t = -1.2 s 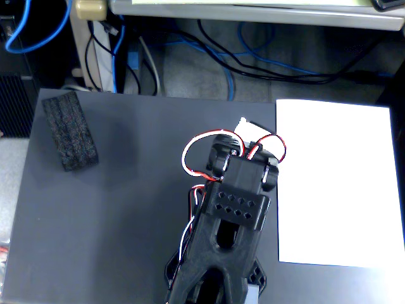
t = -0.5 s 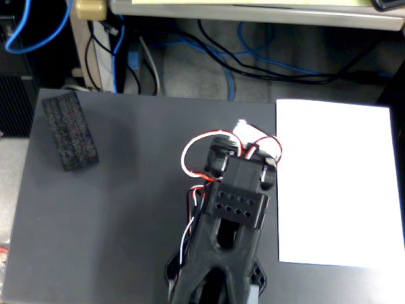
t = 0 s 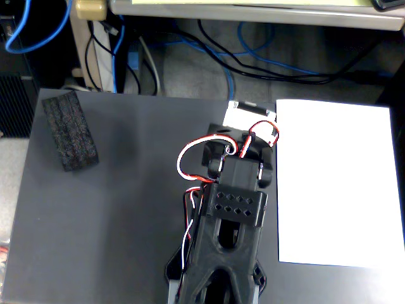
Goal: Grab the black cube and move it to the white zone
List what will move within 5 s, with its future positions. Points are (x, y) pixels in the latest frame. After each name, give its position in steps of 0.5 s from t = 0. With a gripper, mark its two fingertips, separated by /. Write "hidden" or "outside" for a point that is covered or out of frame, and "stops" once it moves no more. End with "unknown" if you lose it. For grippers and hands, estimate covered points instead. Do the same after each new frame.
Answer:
black foam block: (71, 131) (71, 131) (71, 131) (67, 128) (62, 125) (70, 111) (80, 109) (90, 106) (96, 105) hidden hidden
white robot gripper: (247, 103)/(255, 106) (178, 62)/(191, 59) (87, 103)/(108, 105) (61, 124)/(100, 120) (52, 136)/(111, 121) (11, 142)/(72, 126) (38, 140)/(90, 127) (65, 139)/(109, 128) (116, 117)/(156, 111) (205, 65)/(246, 66) (308, 81)/(325, 99)

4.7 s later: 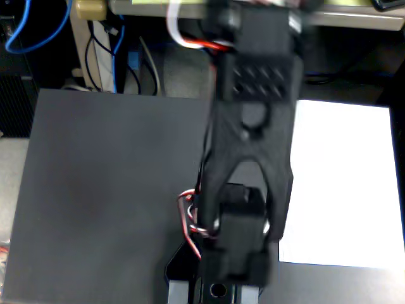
black foam block: hidden (396, 152) (376, 135) (334, 127) (325, 125) stops
white robot gripper: (240, 44)/(282, 47) (353, 105)/(354, 133) (366, 117)/(354, 152) (309, 117)/(336, 132) (272, 82)/(304, 92) (258, 113)/(273, 118) (252, 137)/(261, 139) (246, 153)/(255, 155) (240, 169)/(249, 171) stops

